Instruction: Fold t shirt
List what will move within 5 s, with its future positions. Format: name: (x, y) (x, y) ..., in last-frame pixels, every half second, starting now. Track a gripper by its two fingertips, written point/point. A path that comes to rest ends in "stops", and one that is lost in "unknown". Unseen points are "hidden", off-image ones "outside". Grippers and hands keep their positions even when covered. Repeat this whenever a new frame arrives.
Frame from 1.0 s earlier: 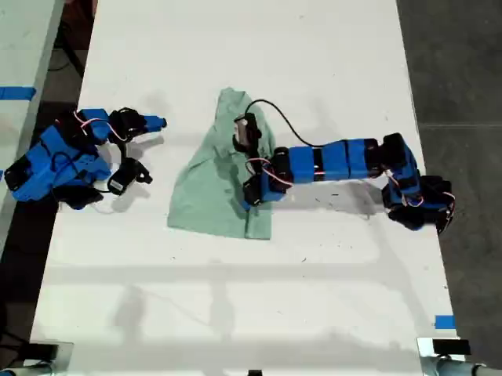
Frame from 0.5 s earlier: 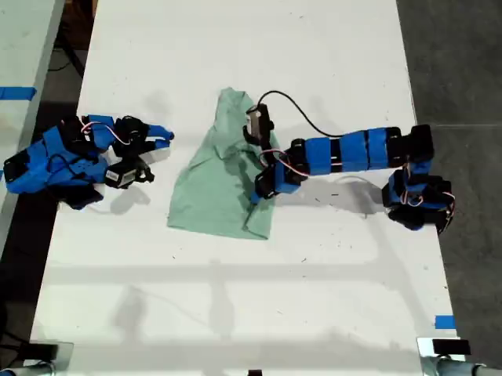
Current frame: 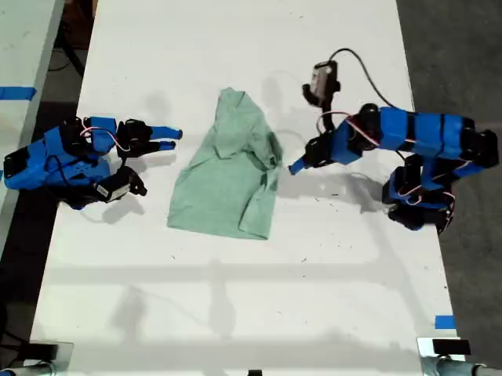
robot's left gripper: (178, 149)/(181, 144) (174, 148)/(175, 147) (182, 176)/(197, 179) (189, 192)/(192, 192) (197, 191)/(198, 191) (234, 202)/(254, 204) (194, 164)/(196, 164) (173, 166)/(177, 163) stops
robot's right gripper: (302, 164)/(293, 166) (330, 188)/(329, 188) (332, 189)/(331, 189) (333, 188)/(332, 188) (333, 187)/(333, 187) (333, 187)/(333, 187) (333, 187)/(333, 187) (334, 187)/(333, 187) (333, 189)/(331, 191) stops

